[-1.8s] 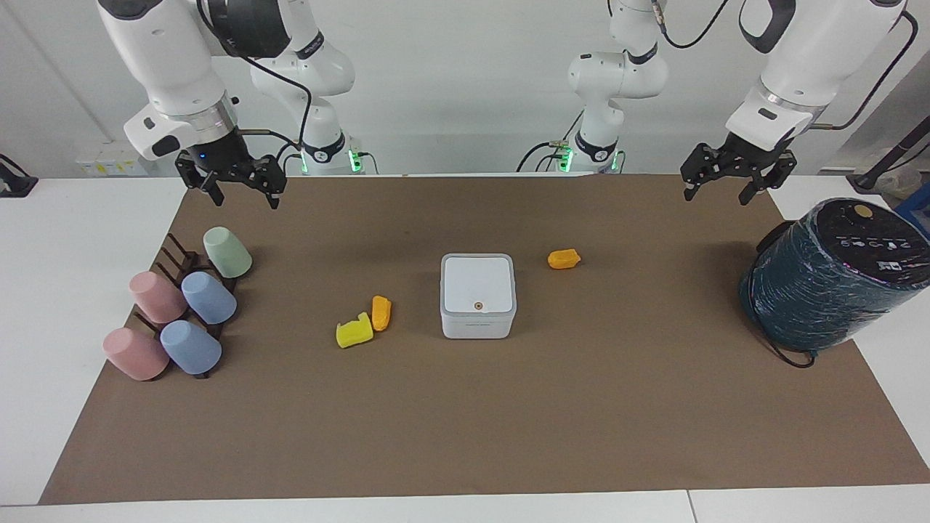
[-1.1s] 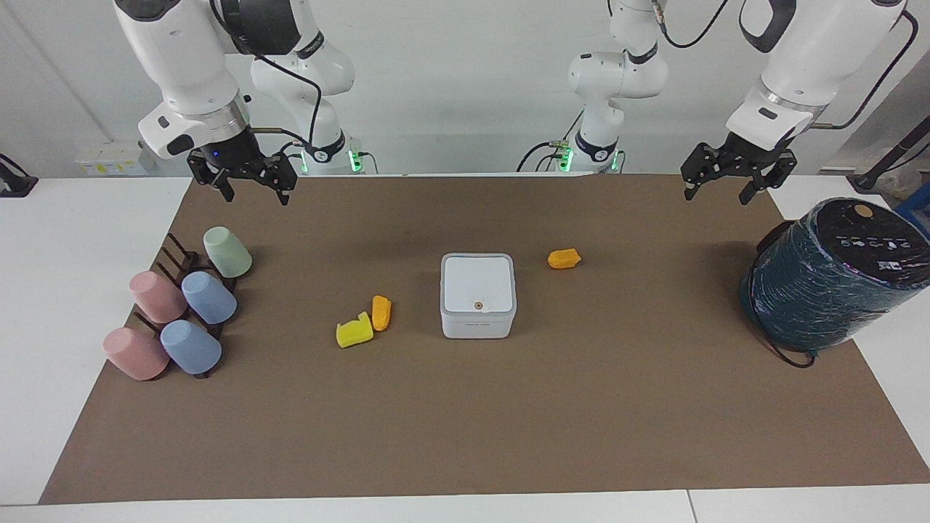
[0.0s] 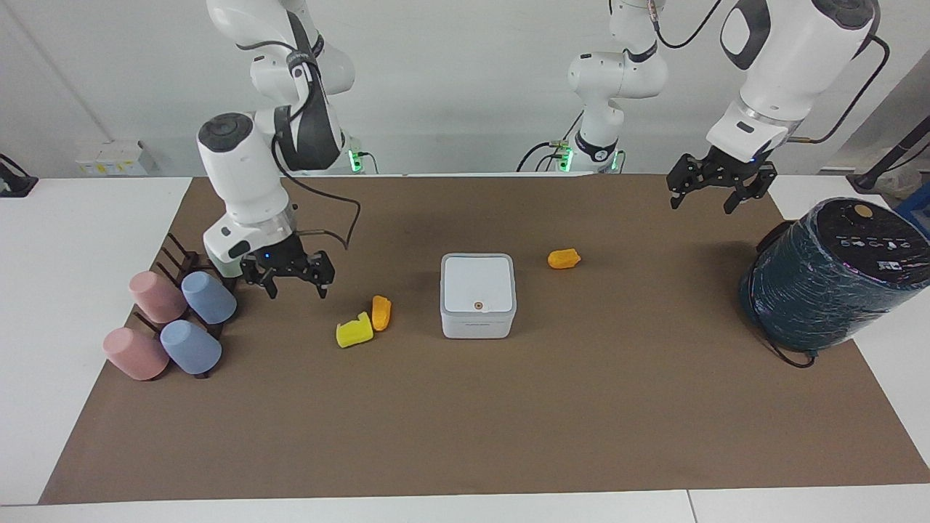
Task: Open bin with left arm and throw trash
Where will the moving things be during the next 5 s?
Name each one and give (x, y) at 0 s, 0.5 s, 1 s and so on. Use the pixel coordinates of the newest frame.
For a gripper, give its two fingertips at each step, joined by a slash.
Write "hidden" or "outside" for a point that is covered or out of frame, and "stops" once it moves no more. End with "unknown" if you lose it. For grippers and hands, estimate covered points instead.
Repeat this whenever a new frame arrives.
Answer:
yellow sponge piece: (355, 331) (355, 331) (355, 331) (350, 333) (347, 333) (337, 309) (345, 279) (400, 274) (443, 293) (487, 294) (485, 295)
robot's left gripper: (666, 205)/(715, 209) (606, 232)/(651, 235) (547, 253)/(575, 255) (519, 270)/(519, 270) (498, 282)/(499, 282) (480, 301)/(481, 301) (490, 292)/(491, 292) (566, 280)/(571, 280) (574, 276)/(610, 291) (592, 267)/(620, 299) (569, 250)/(582, 283)
robot's right gripper: (289, 323)/(334, 322) (313, 335)/(354, 333) (317, 332)/(358, 330) (323, 333)/(353, 331) (336, 333)/(336, 333) (323, 314)/(324, 314) (320, 270)/(321, 270) (391, 273)/(392, 273) (451, 297)/(452, 297) (476, 295)/(477, 295) (470, 298)/(476, 298)

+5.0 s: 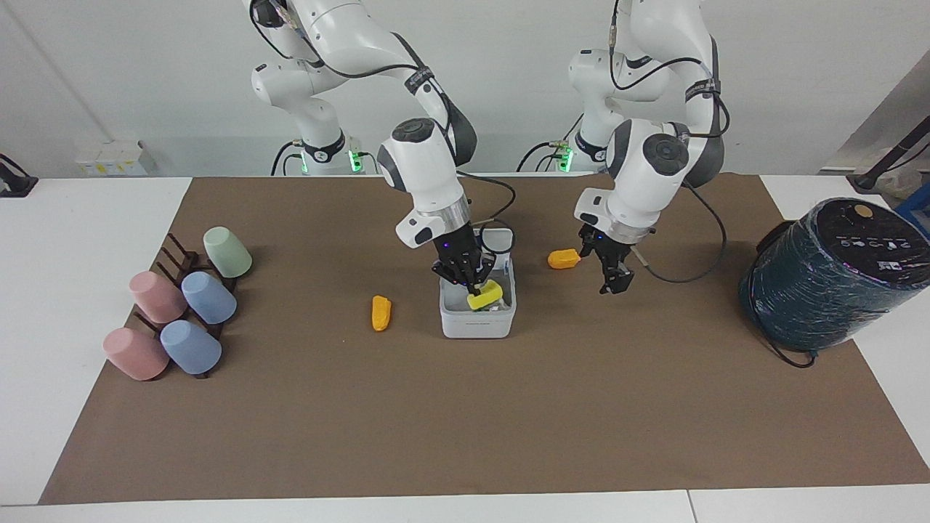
yellow sponge piece: (485, 295) (480, 296) (464, 301) (455, 304) stops
orange sponge piece: (381, 312) (381, 312) (381, 312) (381, 312) (381, 312) (380, 313) (379, 313) (385, 307) (434, 284) (452, 292) (465, 298)
orange sponge piece: (564, 259) (564, 259) (564, 259) (563, 259) (566, 261) (576, 261) (525, 261) (484, 282) (465, 295) stops
robot's left gripper: (570, 251)/(584, 283) (563, 243)/(572, 275) (563, 247)/(571, 273) (562, 253)/(567, 266) (566, 260)/(573, 274) (561, 262)/(578, 272) (483, 263)/(502, 266) (467, 260)/(508, 266) (518, 263)/(563, 264) (663, 239)/(708, 236) (723, 201)/(772, 199)
robot's right gripper: (471, 298)/(475, 298) (451, 283)/(486, 281) (403, 275)/(445, 275) (353, 299)/(395, 298) (358, 310)/(396, 309) (374, 319)/(390, 318) (376, 317)/(392, 316) (398, 302)/(415, 301) (431, 288)/(448, 287) (446, 284)/(464, 283) (436, 279)/(478, 275)

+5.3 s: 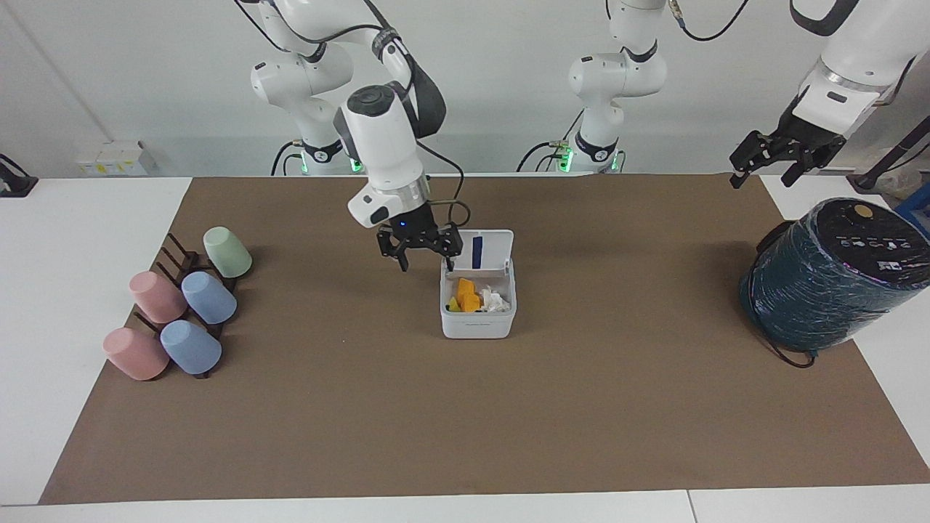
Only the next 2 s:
robot's left gripper: (741, 183)/(789, 181) (699, 187)/(747, 185) (684, 204)/(732, 202) (700, 203)/(747, 200) (711, 207)/(760, 204)
robot's right gripper: (408, 270)/(450, 270) (311, 243)/(356, 243) (231, 212)/(279, 219) (231, 198)/(281, 205) (235, 202)/(284, 209)

